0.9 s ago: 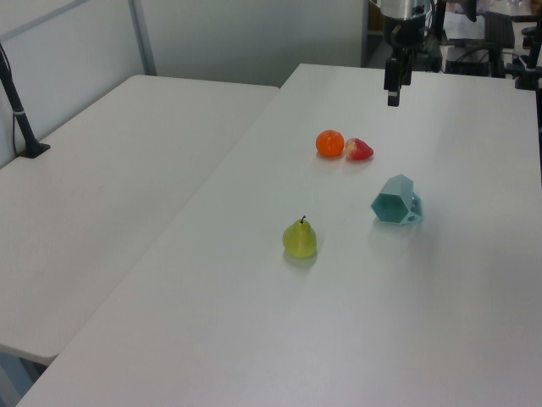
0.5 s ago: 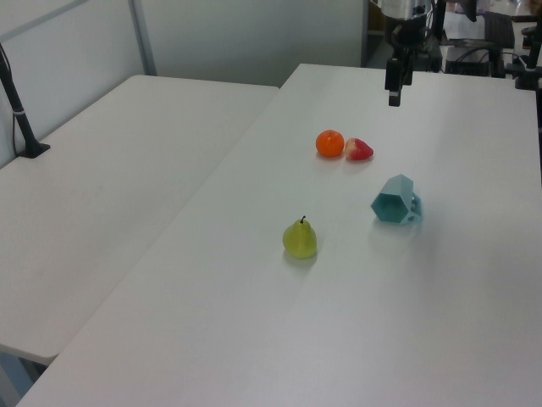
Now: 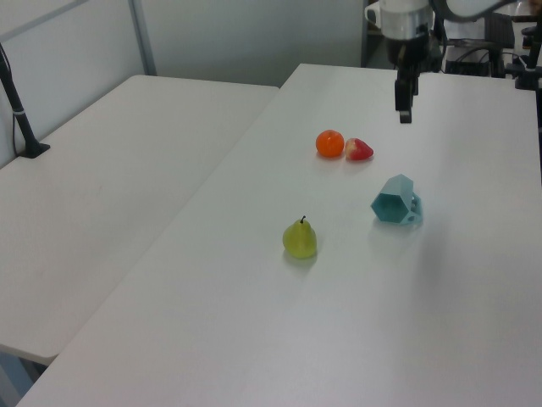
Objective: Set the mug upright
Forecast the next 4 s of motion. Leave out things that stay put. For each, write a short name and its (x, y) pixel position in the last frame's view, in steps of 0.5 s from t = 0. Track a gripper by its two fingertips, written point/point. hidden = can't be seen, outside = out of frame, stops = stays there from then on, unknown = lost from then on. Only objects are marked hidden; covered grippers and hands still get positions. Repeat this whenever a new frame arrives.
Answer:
teal hexagonal mug: (396, 201) (396, 201) (396, 201) (398, 193) (402, 176) (398, 170) (374, 193) (370, 205) (370, 206)
black robot gripper: (406, 121)/(413, 95) (411, 168)/(412, 144) (399, 192)/(401, 171) (394, 196)/(396, 181) (399, 176)/(400, 169) (395, 167)/(396, 161) (369, 184)/(371, 178) (367, 193)/(370, 178) (374, 160)/(380, 138)

